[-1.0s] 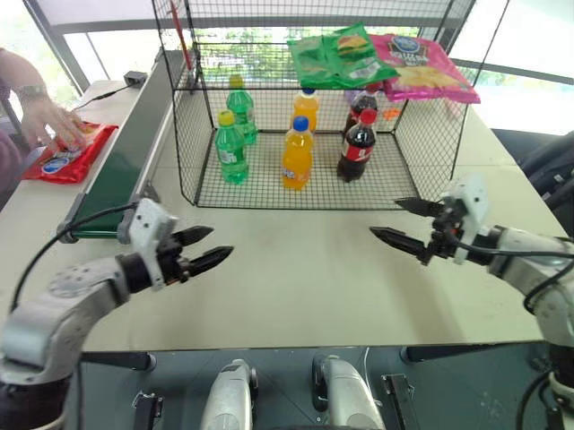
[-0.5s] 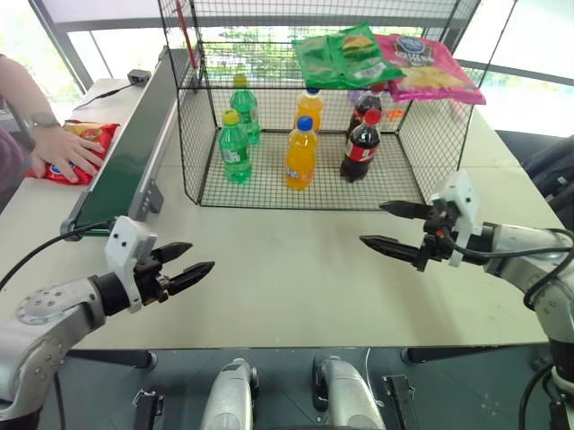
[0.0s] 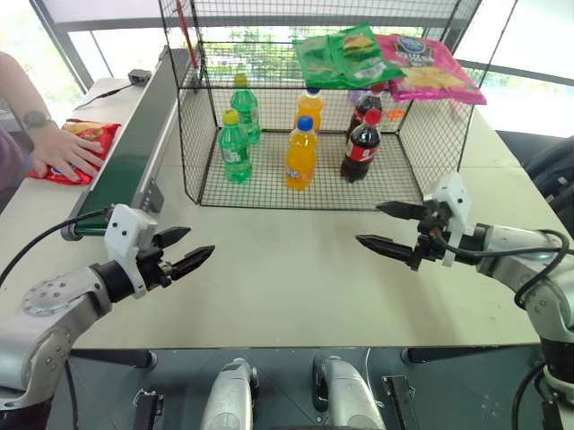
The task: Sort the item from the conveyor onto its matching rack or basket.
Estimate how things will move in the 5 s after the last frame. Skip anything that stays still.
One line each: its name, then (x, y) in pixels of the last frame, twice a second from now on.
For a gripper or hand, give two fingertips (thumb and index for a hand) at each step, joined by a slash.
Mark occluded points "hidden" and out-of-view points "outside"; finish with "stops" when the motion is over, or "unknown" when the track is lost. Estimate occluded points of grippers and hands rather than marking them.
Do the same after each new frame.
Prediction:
red chip bag: (75, 151) (75, 153) (62, 132) (157, 34) (161, 64) (151, 88) (138, 113) (126, 139) (107, 150) (104, 155) (135, 52)
left gripper: (191, 228)/(215, 246) (191, 227)/(214, 244) (194, 228)/(217, 245) (178, 216)/(203, 235) (110, 189)/(141, 216) (96, 170)/(125, 201) (103, 152)/(121, 186) (105, 144)/(118, 176) (112, 153)/(118, 168) (106, 155)/(110, 161) (102, 33)/(107, 42)
right gripper: (376, 207)/(355, 236) (378, 205)/(356, 235) (379, 203)/(357, 234) (372, 193)/(350, 224) (330, 189)/(311, 228) (329, 188)/(308, 227) (338, 187)/(315, 224) (346, 185)/(322, 219) (347, 183)/(322, 218) (349, 180)/(324, 215) (391, 151)/(361, 183)
human hand: (101, 148)/(104, 165) (93, 131)/(111, 123) (72, 97)/(79, 90) (151, 20)/(157, 9) (106, 48)/(119, 31) (48, 122)/(55, 119) (42, 138)/(36, 149) (38, 150)/(20, 176) (36, 156)/(14, 180) (36, 157)/(16, 181) outside

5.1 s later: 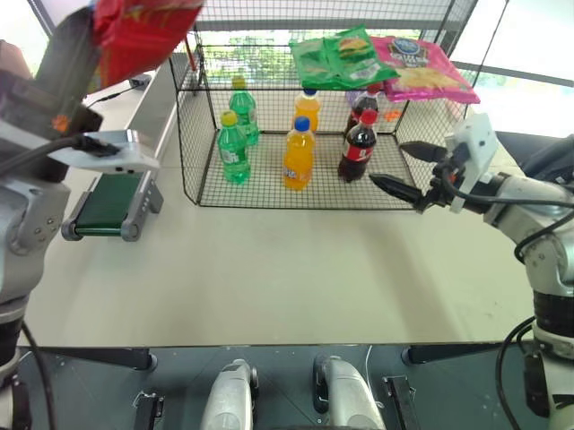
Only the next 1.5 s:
red chip bag: (141, 31) (190, 36) (215, 48) (240, 59)
left gripper: (101, 9)/(107, 18) (160, 20)/(167, 39) (192, 35)/(203, 68) (224, 51)/(239, 97)
right gripper: (399, 145)/(369, 176) (422, 138)/(388, 170) (439, 138)/(402, 169) (457, 138)/(416, 168)

